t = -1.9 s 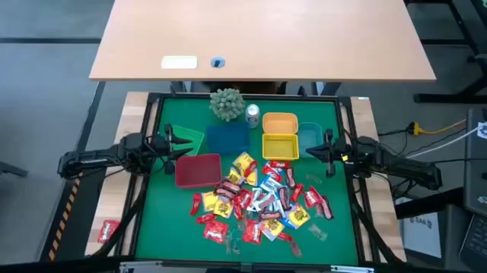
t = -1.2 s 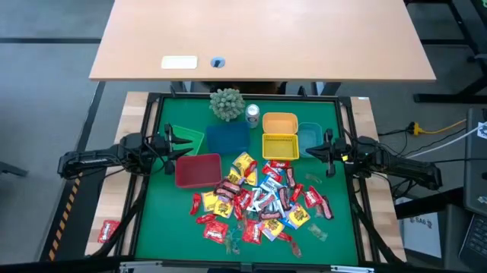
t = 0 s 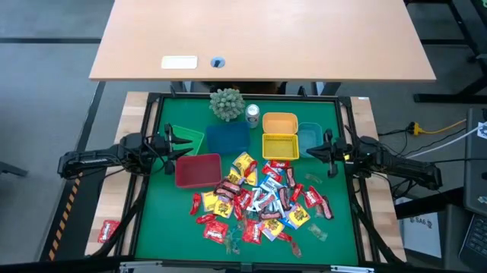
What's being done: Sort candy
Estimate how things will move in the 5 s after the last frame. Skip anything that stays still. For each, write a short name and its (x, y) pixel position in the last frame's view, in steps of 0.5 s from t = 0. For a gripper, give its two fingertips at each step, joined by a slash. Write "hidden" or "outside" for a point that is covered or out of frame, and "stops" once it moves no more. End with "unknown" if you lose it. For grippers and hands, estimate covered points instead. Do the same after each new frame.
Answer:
robot's right gripper: (307, 151)/(307, 151) (320, 155)/(316, 147) (311, 151)/(308, 143) (300, 174)/(300, 170) (293, 177)/(298, 172) (292, 182)/(297, 177) (289, 182)/(295, 178) (291, 182)/(295, 179) (293, 183)/(294, 183) (300, 166)/(301, 165) (315, 144)/(316, 144)

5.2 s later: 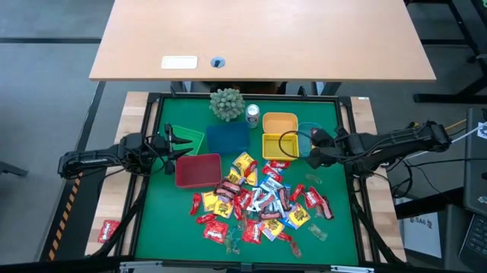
yellow candy packet: (235, 177) (235, 177) (235, 177) (235, 177) (235, 177) (235, 177) (235, 177) (235, 177) (235, 177) (236, 176) (237, 163)
robot's left gripper: (193, 143)/(193, 149) (193, 143)/(193, 149) (189, 138)/(189, 144) (204, 136)/(204, 142) (235, 150)/(234, 156) (244, 167)/(242, 172) (240, 169)/(238, 175) (240, 167)/(238, 176) (238, 172)/(236, 180) (237, 174)/(236, 177) (239, 173)/(239, 173)

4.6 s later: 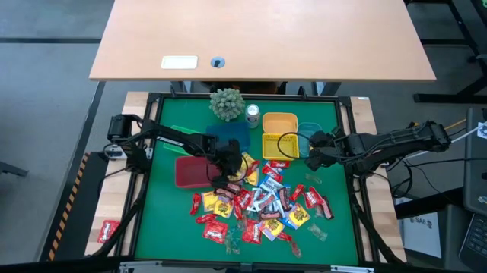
yellow candy packet: (236, 176) (237, 158) (239, 140) (233, 130) (234, 134) hidden hidden hidden hidden hidden hidden
robot's left gripper: (237, 175)/(237, 176) (240, 168)/(240, 168) (241, 138)/(241, 138) (233, 128)/(233, 129) (235, 129)/(236, 135) (239, 140)/(239, 146) (242, 146)/(241, 153) stops
robot's right gripper: (310, 148)/(316, 141) (309, 148)/(316, 141) (309, 149)/(316, 142) (309, 151)/(316, 144) (310, 161)/(316, 154) (316, 184)/(321, 178) (324, 203)/(330, 196) (323, 209)/(329, 202) (323, 209)/(329, 203) (324, 208)/(326, 206) (323, 205)/(324, 204)

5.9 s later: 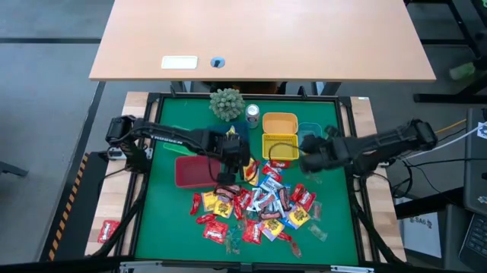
brown candy bar: (224, 193) (224, 193) hidden hidden hidden hidden hidden hidden hidden (272, 159) (274, 155)
robot's left gripper: (242, 162)/(241, 168) (239, 172)/(237, 179) (236, 177)/(234, 184) (228, 187)/(226, 196) (227, 188)/(225, 197) (227, 189)/(225, 196) (226, 194)/(226, 195) (235, 193)/(235, 194) (247, 167)/(247, 167) (259, 153)/(259, 153) (268, 151)/(268, 152)
robot's right gripper: (311, 143)/(312, 142) (311, 131)/(312, 130) (306, 135)/(312, 128) (306, 135)/(312, 127) (306, 135)/(312, 127) (306, 135)/(312, 127) (306, 135)/(312, 127) (301, 144)/(307, 135) (285, 157)/(288, 149) (274, 156)/(276, 148) (271, 153)/(273, 146)

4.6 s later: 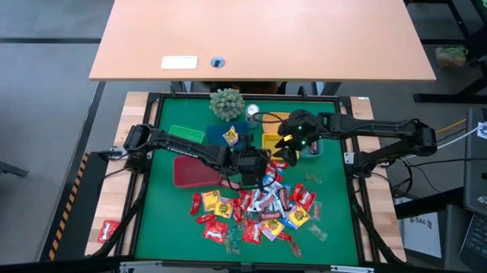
brown candy bar: (272, 159) (275, 154) (280, 146) (285, 138) (293, 136) (301, 137) (308, 138) stops
robot's left gripper: (260, 152)/(260, 153) (268, 151)/(268, 152) (268, 150)/(268, 152) (269, 147)/(270, 155) (269, 150)/(270, 158) (261, 156)/(261, 164) (229, 184)/(229, 193) (213, 211)/(214, 220) (197, 214)/(200, 222) (199, 218)/(201, 225) (200, 219)/(201, 223)
robot's right gripper: (273, 155)/(275, 147) (271, 153)/(273, 146) (272, 150)/(272, 149) (280, 143)/(281, 142) (310, 127)/(311, 126) (310, 128)/(312, 125) (308, 131)/(313, 124) stops

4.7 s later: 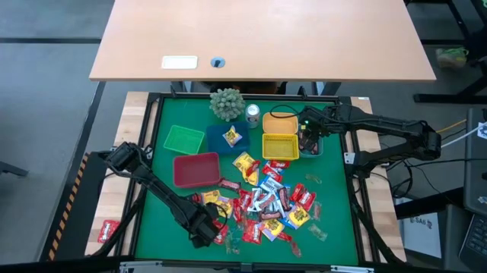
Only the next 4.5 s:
robot's left gripper: (199, 217)/(201, 225) (200, 220)/(200, 221) (200, 220)/(200, 220) (197, 202)/(197, 202) (182, 160)/(182, 160) (175, 143)/(175, 144) (173, 142)/(176, 145) (185, 141)/(189, 144) stops
robot's right gripper: (307, 133)/(313, 126) (307, 133)/(313, 126) (307, 133)/(313, 126) (307, 133)/(313, 126) (307, 133)/(312, 127) (303, 134)/(308, 128) (298, 146)/(302, 140) (299, 172)/(300, 164) (306, 188)/(304, 180) (300, 189)/(299, 181)

